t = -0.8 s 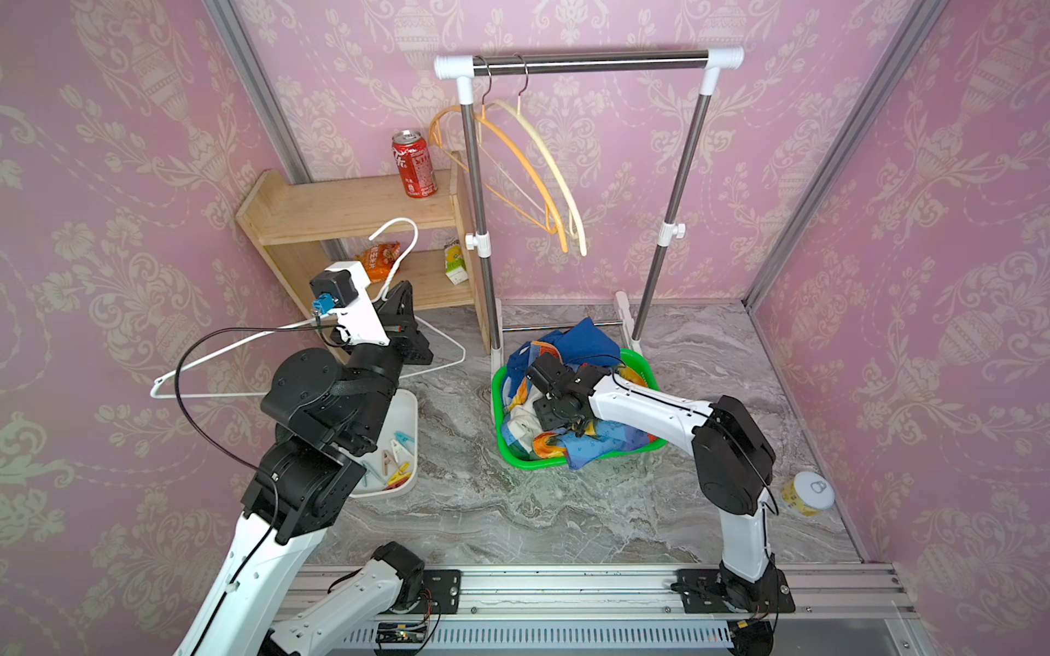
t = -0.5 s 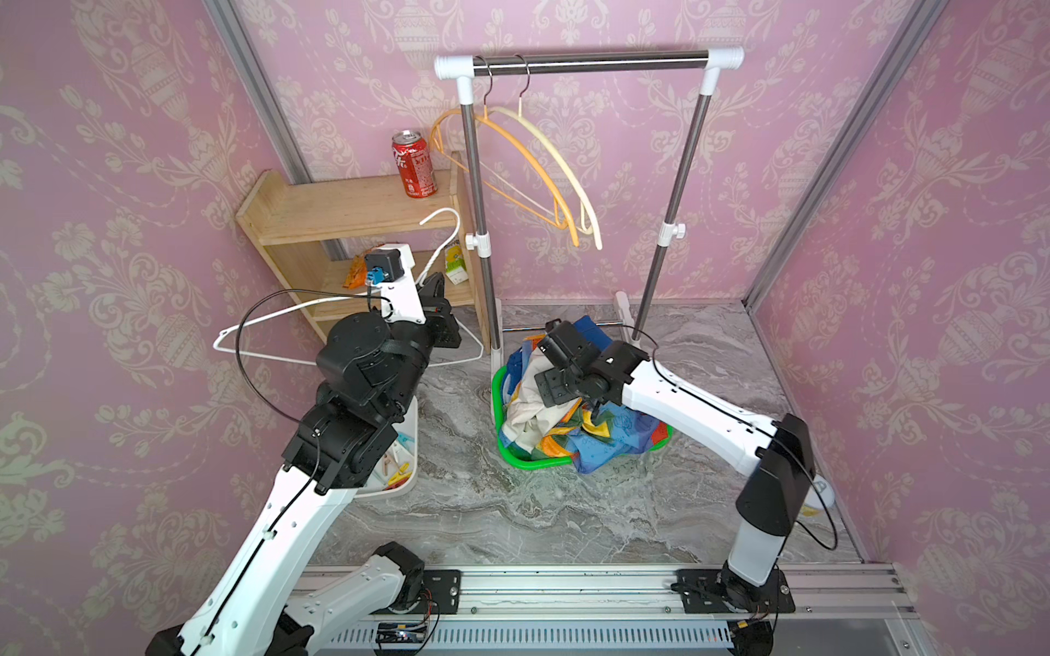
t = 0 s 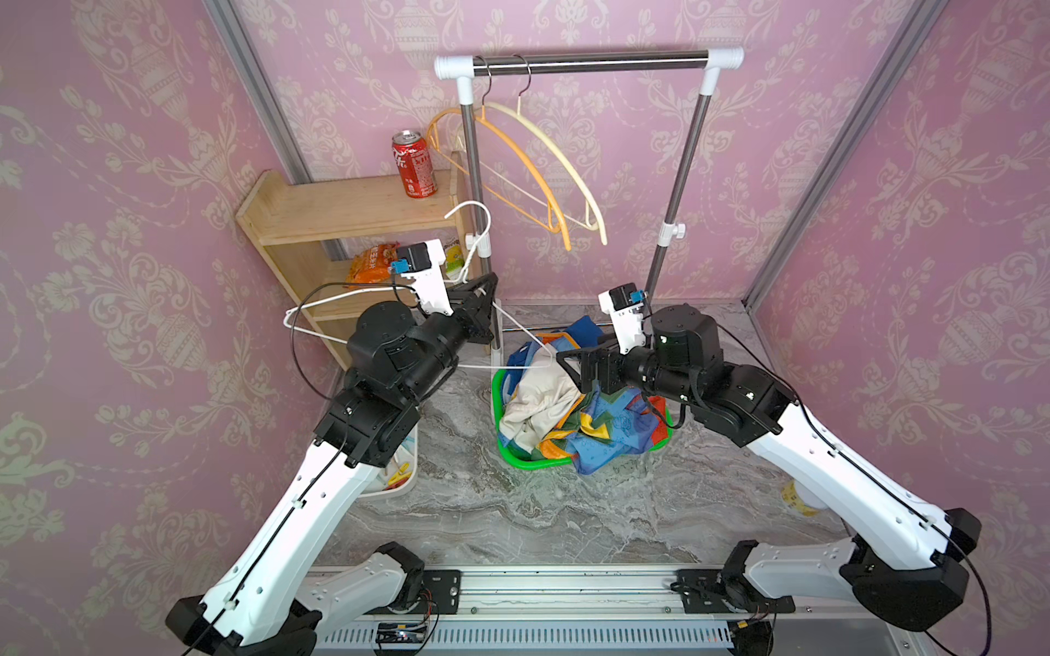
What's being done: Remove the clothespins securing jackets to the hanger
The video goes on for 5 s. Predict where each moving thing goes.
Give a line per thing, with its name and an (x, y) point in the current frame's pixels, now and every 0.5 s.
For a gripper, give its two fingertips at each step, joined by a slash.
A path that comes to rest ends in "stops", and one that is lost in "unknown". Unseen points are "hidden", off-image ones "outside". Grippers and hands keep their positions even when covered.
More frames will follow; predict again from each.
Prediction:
white wire hanger: (435, 315) (464, 320) (469, 321) (499, 321) (528, 312) (679, 203) (665, 161) (660, 141) (654, 128) (630, 135) (635, 150)
robot's left gripper: (494, 277)/(495, 277) (526, 287)/(527, 287) (529, 291)/(530, 291) (523, 294)/(549, 287) (470, 323)/(508, 316) (337, 308)/(381, 306) (409, 288)/(457, 281) (398, 299)/(443, 292) (390, 322)/(432, 317) (371, 329)/(412, 322) (387, 315)/(435, 307)
robot's right gripper: (558, 356)/(596, 340) (546, 361)/(579, 338) (554, 361)/(556, 359) (568, 359)/(569, 358) (603, 349)/(604, 348) (722, 301)/(723, 300) (730, 241)/(732, 240) (691, 225)/(692, 225) (672, 191)/(674, 191) (639, 219)/(640, 219) (628, 252)/(663, 251)

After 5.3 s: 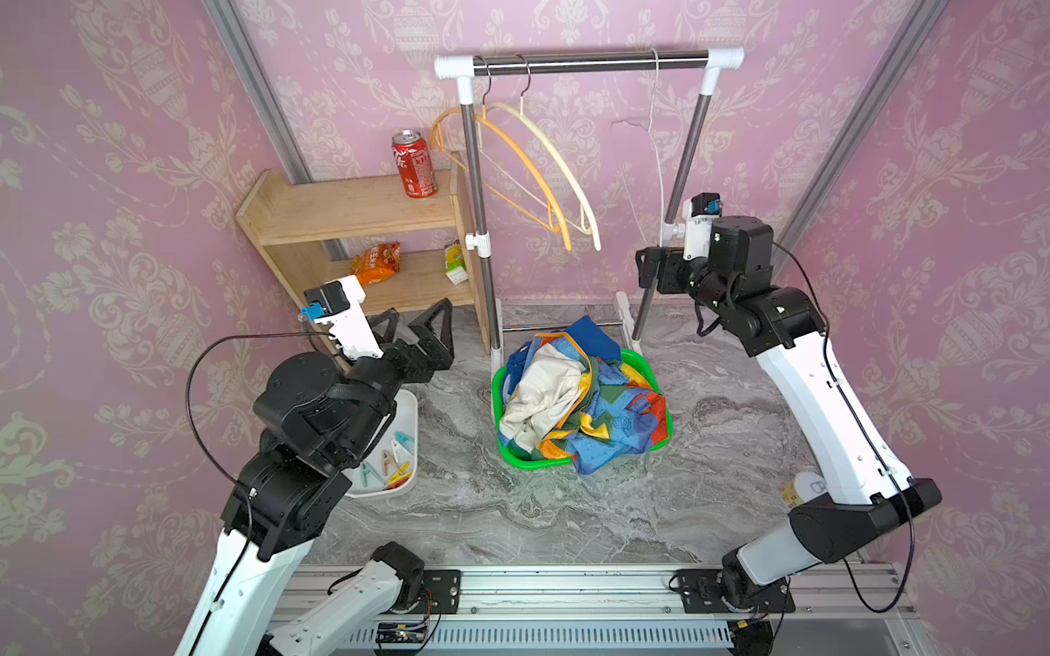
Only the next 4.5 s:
robot's left gripper: (399, 311)/(451, 303) (416, 288)/(473, 285) (385, 350)/(435, 343) (403, 384)/(445, 380) (406, 401)/(447, 400) (400, 393)/(440, 389) stops
robot's right gripper: (638, 254)/(686, 253) (690, 261)/(747, 257) (751, 337)/(814, 347) (756, 350)/(818, 366) (753, 364)/(813, 385) (749, 374)/(807, 396) (717, 393)/(767, 405) (682, 398)/(726, 404) (672, 389)/(711, 391) (669, 390)/(708, 390)

